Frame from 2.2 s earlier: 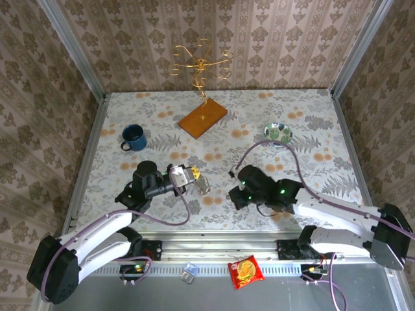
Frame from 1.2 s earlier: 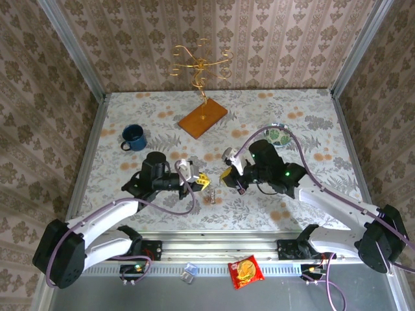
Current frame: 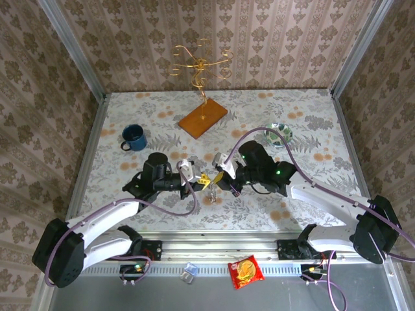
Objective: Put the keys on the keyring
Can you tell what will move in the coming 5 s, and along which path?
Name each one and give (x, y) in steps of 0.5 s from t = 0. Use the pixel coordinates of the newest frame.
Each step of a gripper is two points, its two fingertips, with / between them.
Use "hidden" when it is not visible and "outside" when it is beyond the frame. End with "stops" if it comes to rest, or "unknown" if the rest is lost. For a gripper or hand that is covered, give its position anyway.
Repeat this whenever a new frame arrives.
robot's right gripper: (215, 182)/(215, 182) (214, 180)/(214, 180) (215, 178)/(215, 178) (213, 179)/(216, 174) (218, 179)/(220, 171) (215, 180)/(216, 175) (214, 178)/(214, 176) (214, 178)/(214, 178) (213, 179)/(213, 179) (213, 182)/(213, 182) (216, 183)/(217, 176)

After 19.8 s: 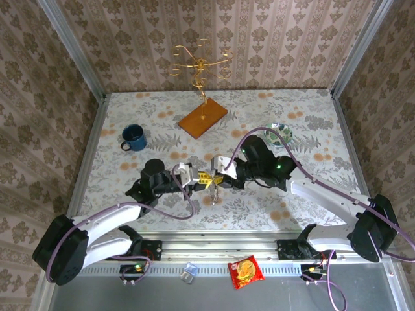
metal keyring holder plate: (213, 189) (214, 189) (210, 191) (211, 190) (213, 189) (214, 188) (213, 187) (212, 185) (213, 183) (214, 180) (210, 178)
robot's left gripper: (212, 179)/(212, 179) (212, 179)/(212, 181) (212, 182)/(212, 182) (212, 182)/(212, 182) (212, 182)/(212, 182) (213, 179)/(213, 180) (213, 178)/(213, 178) (212, 177)/(212, 177) (211, 177)/(211, 177) (210, 177)/(210, 177) (206, 167)/(210, 179)
robot's right gripper: (215, 181)/(215, 177) (216, 181)/(216, 181) (215, 182)/(215, 182) (218, 185)/(218, 182) (222, 184)/(222, 178) (215, 187)/(216, 177) (213, 186)/(214, 178) (214, 184)/(215, 180) (218, 180)/(218, 180) (221, 173)/(221, 173) (223, 171)/(223, 171)

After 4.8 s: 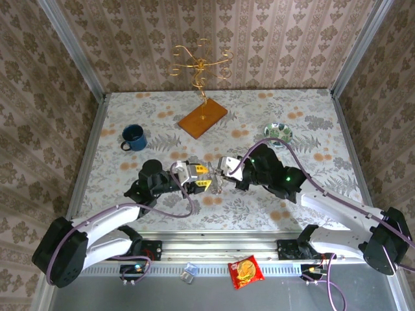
metal keyring holder plate: (214, 179) (204, 178) (193, 177) (190, 178) (199, 181) stops
key with black tag: (219, 173) (209, 171) (200, 170) (201, 172) (218, 181) (220, 183) (220, 183) hidden hidden hidden hidden
robot's left gripper: (208, 171)/(211, 181) (186, 155)/(196, 167) (144, 143)/(160, 148) (148, 146)/(164, 150) (152, 146)/(166, 150) (153, 147)/(167, 151) (162, 153)/(175, 158) (168, 160)/(181, 163) stops
robot's right gripper: (222, 173)/(222, 172) (215, 170)/(215, 170) (187, 170)/(187, 170) (212, 164)/(212, 164) (232, 178)/(232, 178) (231, 178)/(234, 166) (223, 172)/(230, 168) (213, 191)/(219, 189) (214, 190)/(217, 189) (210, 191)/(213, 190) (213, 188)/(220, 187)

